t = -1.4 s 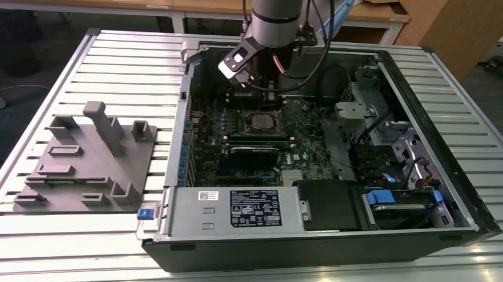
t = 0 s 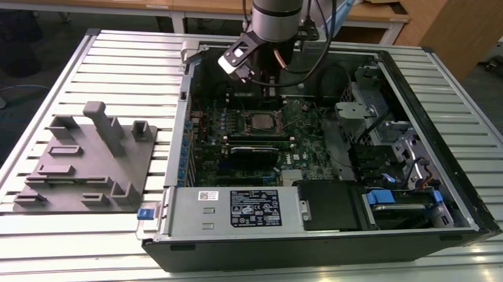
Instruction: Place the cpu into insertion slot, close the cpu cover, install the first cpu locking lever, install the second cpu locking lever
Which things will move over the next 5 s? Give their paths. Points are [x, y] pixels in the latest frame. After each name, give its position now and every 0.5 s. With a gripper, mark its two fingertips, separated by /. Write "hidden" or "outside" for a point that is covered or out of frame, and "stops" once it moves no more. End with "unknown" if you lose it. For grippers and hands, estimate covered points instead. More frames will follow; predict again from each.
gripper: [265, 112]/[265, 112] [265, 111]/[265, 111] [266, 111]/[266, 111] [270, 111]/[270, 111] [271, 110]/[271, 110] [272, 108]/[272, 108] [272, 108]/[272, 108] [275, 108]/[274, 108] [279, 108]/[278, 108] stops

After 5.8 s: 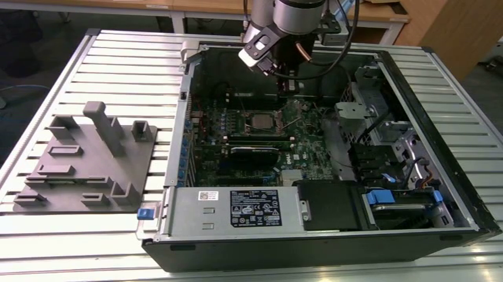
gripper: [280, 107]/[280, 107] [281, 107]/[281, 107] [281, 107]/[281, 107] [281, 107]/[281, 107] [282, 107]/[282, 107] [282, 107]/[282, 107] [283, 107]/[282, 107] [283, 107]/[283, 107] [285, 107]/[285, 107] [288, 107]/[288, 107] [292, 107]/[292, 107]

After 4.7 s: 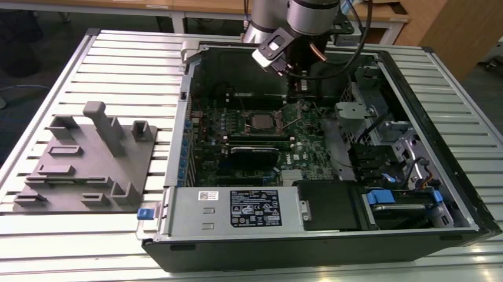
gripper: [290, 107]/[290, 107] [294, 107]/[294, 107] [298, 107]/[298, 107] [302, 107]/[302, 107] [304, 107]/[304, 107] stops

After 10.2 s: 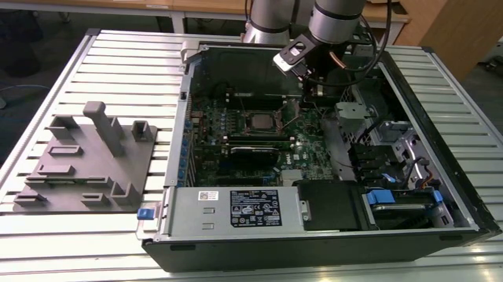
metal CPU socket cover: [288, 114] [288, 113] [287, 113] [285, 112] [284, 112] [283, 111] [278, 114] [272, 117] [266, 120] [263, 121] [263, 121]
gripper: [302, 111]/[302, 111] [302, 111]/[302, 111] [299, 111]/[299, 111] [297, 111]/[297, 111] [295, 111]/[295, 111] [294, 112]/[294, 111] [292, 112]/[292, 112] [289, 112]/[289, 112] [285, 112]/[285, 112] stops

